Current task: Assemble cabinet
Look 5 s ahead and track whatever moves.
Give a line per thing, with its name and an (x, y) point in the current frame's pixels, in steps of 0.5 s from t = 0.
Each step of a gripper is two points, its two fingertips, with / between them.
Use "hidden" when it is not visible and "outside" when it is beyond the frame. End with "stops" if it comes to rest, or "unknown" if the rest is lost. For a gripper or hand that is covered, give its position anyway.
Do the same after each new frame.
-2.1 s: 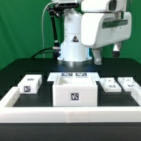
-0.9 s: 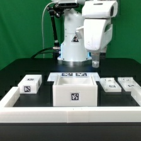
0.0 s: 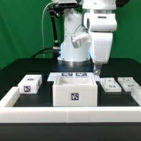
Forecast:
white cabinet body: (75, 91) (75, 91) (75, 91) (75, 91) (75, 91) (75, 91) (76, 90) (77, 90) (75, 89) (79, 93) (90, 95)
gripper: (96, 74)/(92, 65) (95, 74)/(91, 65) (81, 79)/(78, 69) (81, 82)/(79, 72) (81, 82)/(80, 72) (84, 86)/(82, 76) (83, 86)/(82, 79) (83, 83)/(83, 82) (83, 83)/(83, 82) (87, 86)/(86, 85) (98, 88)/(97, 87)

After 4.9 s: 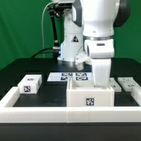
white cabinet body: (90, 95) (90, 95) (109, 96) (119, 97) stops
gripper: (98, 88)/(98, 87) (98, 88)/(98, 87) (114, 89)/(114, 89) (125, 90)/(125, 89) (126, 91)/(124, 88) (128, 95)/(122, 86) (129, 95)/(121, 84) (128, 79)/(121, 71) (127, 79)/(121, 71) (128, 75)/(123, 67) (132, 79)/(126, 71)

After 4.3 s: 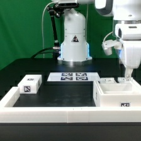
white cabinet door: (129, 85) (129, 85) (130, 84) (130, 84) (130, 84) (129, 83) (127, 81) (123, 79) (120, 77) stops
gripper: (128, 77)/(123, 69) (130, 76)/(125, 69) (131, 82)/(126, 74) (130, 86)/(125, 77) (128, 82)/(127, 81) (128, 82)/(128, 81) (124, 76)/(123, 75) (117, 73)/(117, 73) (117, 76)/(117, 75) (116, 74)/(116, 74) (116, 73)/(116, 73)

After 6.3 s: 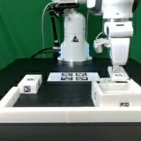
white cabinet door: (118, 74) (118, 74) (119, 75) (121, 78) (120, 79) (120, 80) (122, 83) (124, 85) (126, 87) (127, 88) (127, 88)
gripper: (116, 71)/(115, 71) (116, 72)/(115, 71) (116, 73)/(116, 72) (118, 75)/(117, 74) (118, 75)/(118, 75) (118, 78)/(118, 77) (120, 82)/(120, 81) (120, 83)/(120, 82) (123, 86)/(123, 85) (124, 86)/(123, 85) (125, 90)/(121, 83)

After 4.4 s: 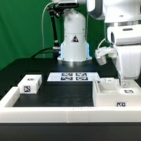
gripper: (124, 86)/(123, 85) (125, 89)/(122, 83) (126, 91)/(121, 82) (126, 88)/(121, 79) (122, 74)/(117, 67) (122, 75)/(117, 68) (116, 71)/(113, 65) (112, 70)/(110, 65) (112, 71)/(110, 65) (112, 78)/(110, 71) (111, 84)/(109, 76)

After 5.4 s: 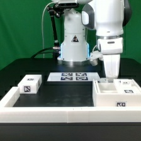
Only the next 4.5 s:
white cabinet door: (110, 85) (110, 84) (110, 84) (108, 79) (103, 75) (102, 75) (103, 76) (103, 76) (104, 77) (105, 77)
gripper: (112, 85)/(110, 77) (111, 82)/(110, 81) (111, 82)/(111, 81) (109, 76)/(109, 75) (102, 72)/(102, 72) (102, 72)/(102, 72) (103, 73)/(103, 72) (103, 73)/(103, 72) (104, 73)/(104, 73) (105, 75)/(105, 74)

